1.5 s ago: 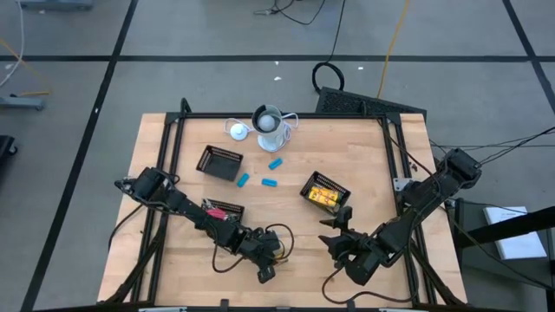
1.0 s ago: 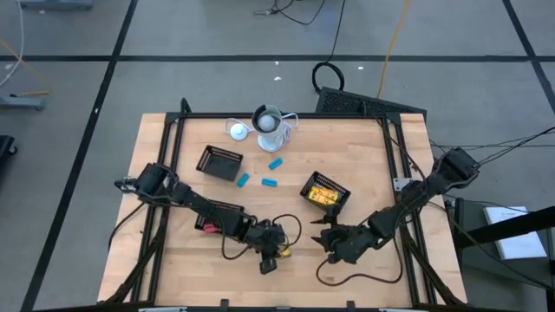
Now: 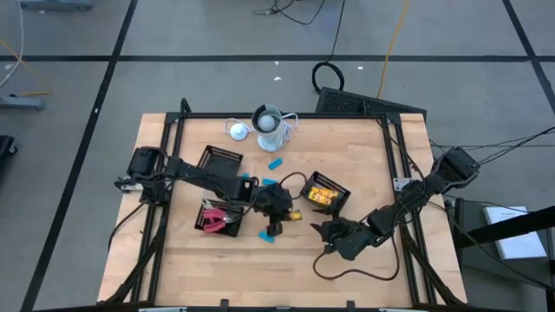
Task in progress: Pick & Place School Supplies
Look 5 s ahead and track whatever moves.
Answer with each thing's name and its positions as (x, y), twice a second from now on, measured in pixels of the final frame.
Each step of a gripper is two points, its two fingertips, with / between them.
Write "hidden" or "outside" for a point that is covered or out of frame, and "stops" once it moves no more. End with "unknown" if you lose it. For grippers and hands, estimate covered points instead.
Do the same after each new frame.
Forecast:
yellow glue stick: (292, 216) (298, 204) (303, 192) (310, 189) (318, 188) (322, 188) (325, 187) (326, 187) (326, 188) (327, 189) (328, 192)
robot's left gripper: (291, 215)/(291, 218) (300, 198)/(300, 201) (304, 188)/(303, 192) (309, 187)/(308, 190) (319, 188)/(318, 191) (325, 182)/(324, 185) (326, 187)/(326, 190) stops
robot's right gripper: (311, 223)/(312, 210) (309, 205)/(312, 192) (313, 199)/(316, 187) (328, 187)/(334, 175) (329, 195)/(334, 182) (338, 194)/(343, 184) stops

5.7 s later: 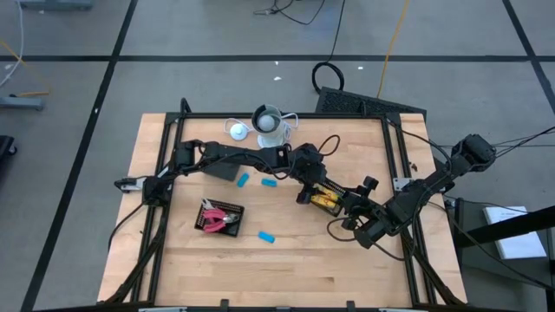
robot's left gripper: (329, 182)/(326, 193) (329, 182)/(326, 193) (329, 182)/(326, 193) (329, 182)/(326, 193) (331, 181)/(327, 192) (331, 176)/(329, 187) (316, 157)/(315, 170) (265, 160)/(265, 174) (242, 167)/(243, 180) (237, 163)/(239, 176) (232, 162)/(234, 174)
robot's right gripper: (338, 195)/(343, 186) (338, 195)/(343, 186) (338, 195)/(343, 186) (338, 195)/(343, 186) (338, 196)/(343, 187) (337, 197)/(342, 188) (328, 202)/(331, 192) (296, 196)/(297, 186) (267, 191)/(266, 181) (268, 182)/(267, 173) (269, 195)/(267, 186)

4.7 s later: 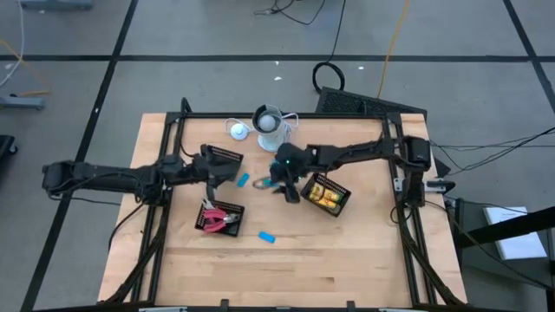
blue eraser: (269, 183) (269, 183) (269, 183) (269, 183) (269, 183) (269, 183) (269, 182) (268, 179) (256, 177) (244, 175) hidden
robot's left gripper: (234, 162)/(236, 173) (235, 167)/(236, 178) (247, 171)/(248, 183) (265, 174)/(267, 184) (267, 176)/(269, 186) (267, 175)/(269, 186) (268, 179)/(269, 189) (268, 181)/(268, 184) (267, 177)/(268, 180) (250, 164)/(251, 166) (231, 162)/(233, 164)
robot's right gripper: (270, 191)/(268, 182) (267, 195)/(265, 186) (270, 194)/(267, 184) (299, 193)/(299, 183) (303, 199)/(302, 188) stops

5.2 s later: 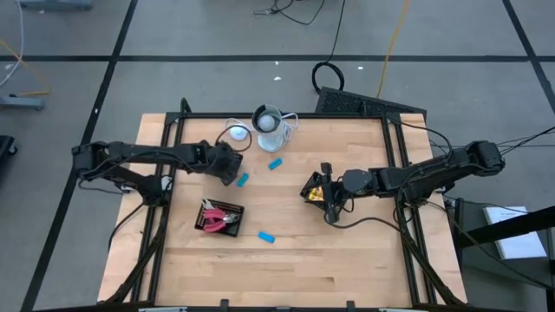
blue eraser: (243, 179) (243, 179) (243, 179) hidden hidden hidden hidden hidden (255, 177) hidden hidden
robot's left gripper: (226, 161)/(227, 163) (223, 160)/(228, 165) (228, 157)/(236, 167) (245, 174)/(251, 183) (249, 179)/(254, 188) (242, 174)/(248, 183) (241, 176)/(248, 186) (241, 177)/(246, 183) (246, 179)/(248, 182) (235, 162)/(236, 165) (218, 154)/(220, 156)

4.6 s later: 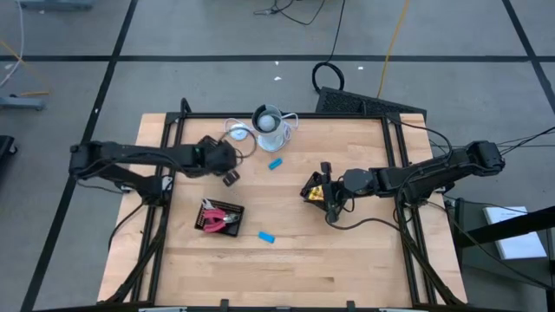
robot's left gripper: (230, 157)/(231, 159) (216, 153)/(218, 155) (210, 151)/(220, 158) (238, 152)/(246, 161) (263, 158)/(268, 167) (272, 158)/(277, 166) (273, 157)/(278, 166) (273, 161)/(279, 172) (272, 159)/(278, 169) (272, 162)/(277, 170) (271, 168)/(272, 170)

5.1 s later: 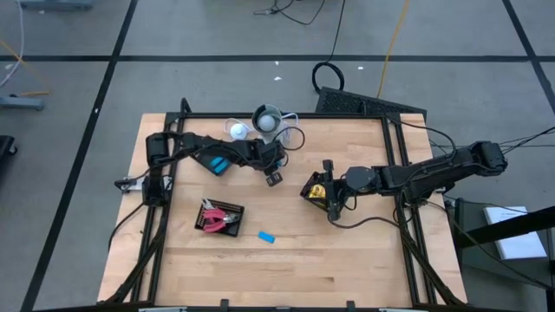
blue eraser: (276, 164) hidden hidden hidden hidden hidden (221, 157) stops
robot's left gripper: (271, 170)/(272, 172) (260, 171)/(261, 173) (234, 158)/(236, 161) (219, 154)/(221, 156) (214, 152)/(223, 160) (219, 143)/(230, 154) (234, 175)/(237, 190) (234, 189)/(234, 206) (232, 196)/(231, 214) stops
robot's right gripper: (305, 197)/(304, 187) (305, 197)/(304, 187) (306, 198)/(304, 187) (305, 198)/(304, 187) (305, 198)/(304, 187) (302, 204)/(300, 193) (277, 234)/(274, 224) (262, 246)/(259, 234) (267, 242)/(267, 229) (265, 244)/(265, 231) (265, 242)/(265, 235)

